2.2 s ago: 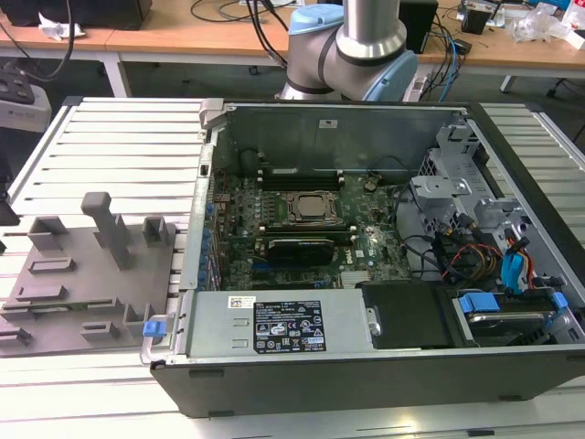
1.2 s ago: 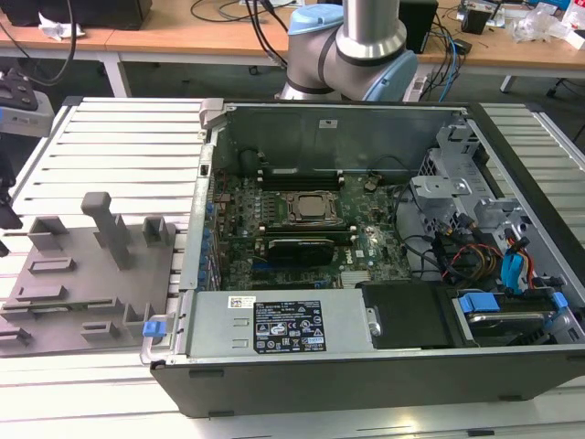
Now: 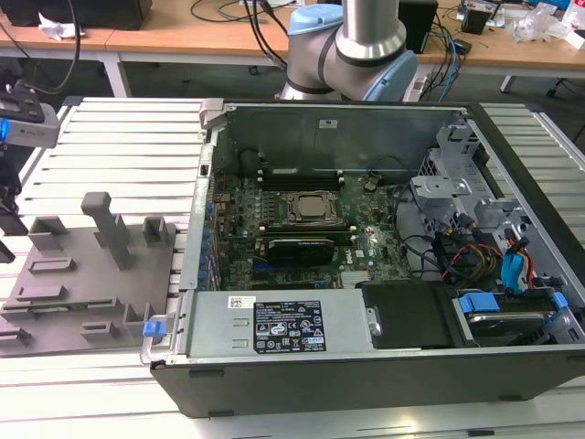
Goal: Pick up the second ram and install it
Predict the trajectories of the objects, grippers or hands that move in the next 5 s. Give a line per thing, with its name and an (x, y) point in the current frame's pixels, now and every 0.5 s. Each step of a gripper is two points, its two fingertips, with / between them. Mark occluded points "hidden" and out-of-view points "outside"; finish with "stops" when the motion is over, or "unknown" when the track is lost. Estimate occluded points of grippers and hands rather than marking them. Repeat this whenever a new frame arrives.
gripper: outside outside outside outside outside outside outside (0, 285)/outside (2, 287)/outside (1, 294)/outside outside

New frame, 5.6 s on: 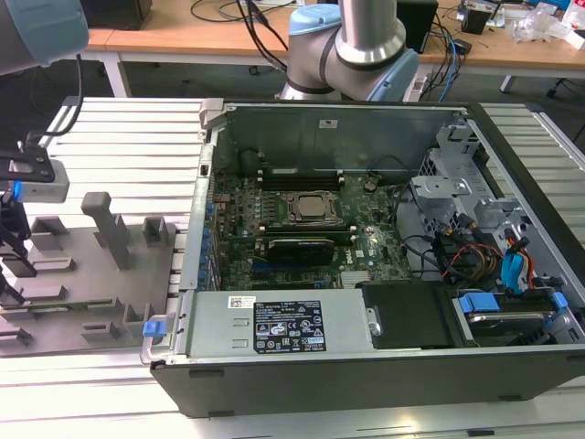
gripper: outside outside (3, 320)/outside (12, 319)/(1, 348) (21, 322)/(10, 349) (27, 326)/(16, 353) (34, 330)/(24, 356) (39, 328)/(30, 353) (37, 334)/(33, 347) (36, 339)/(35, 342) (36, 339)/(35, 342)

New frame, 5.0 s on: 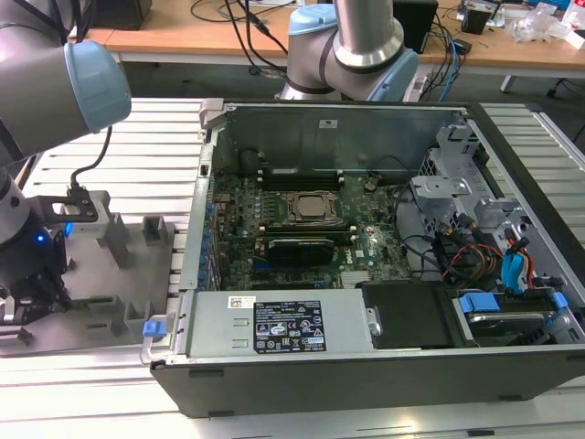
green RAM stick: (59, 306) (59, 306) (59, 305) (57, 303) (55, 301) (54, 300) (52, 298) (50, 295) (48, 293) (46, 291) (45, 289)
gripper: (36, 339)/(35, 342) (36, 339)/(35, 342) (36, 338)/(35, 341) (32, 335)/(31, 338) (31, 334)/(29, 337) (29, 333)/(28, 336) (27, 331)/(25, 334) (24, 329)/(23, 332) (21, 326)/(20, 329) (19, 324)/(17, 327) (16, 322)/(15, 325)

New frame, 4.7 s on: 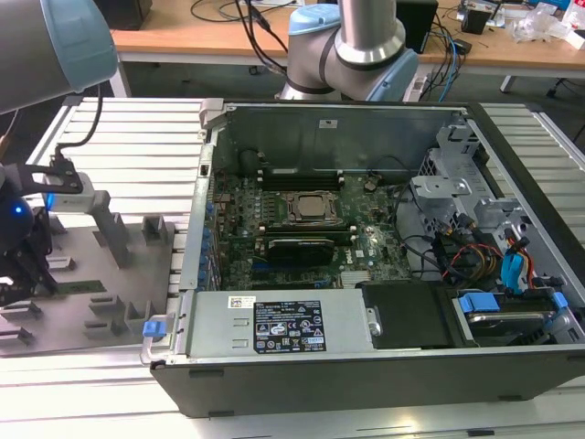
green RAM stick: (46, 290) (44, 288) (42, 285) (41, 283) (38, 281) (36, 278) (33, 274) (30, 271) (28, 268) (26, 264) (23, 261)
gripper: (18, 323)/(16, 326) (15, 321)/(14, 324) (13, 319)/(12, 322) (11, 317)/(9, 320) (8, 315)/(7, 318) (5, 312)/(4, 316) (2, 309)/(0, 313) outside outside outside outside

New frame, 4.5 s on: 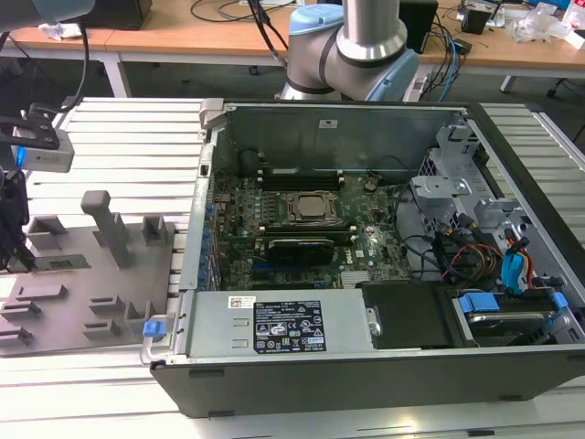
green RAM stick: (26, 264) (23, 261) (20, 257) (16, 251) (11, 246) (3, 229) (0, 219) (0, 212) (0, 205) (0, 198) (0, 184)

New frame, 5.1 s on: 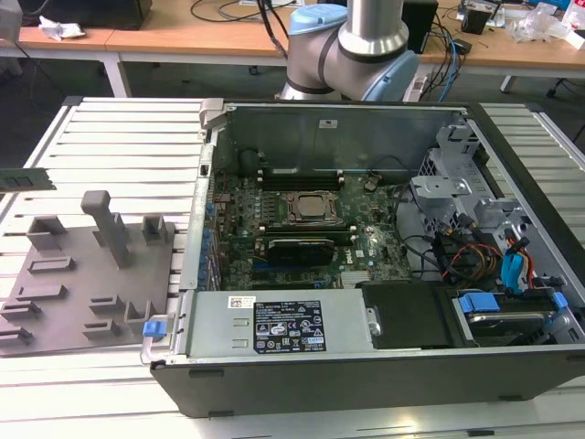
green RAM stick: (0, 181) (0, 169) (0, 154) (0, 138) (0, 133) (0, 130) (0, 127) (0, 124) (17, 124) (39, 124) (61, 124)
gripper: outside outside outside outside outside outside outside outside outside outside (21, 153)/(19, 156)

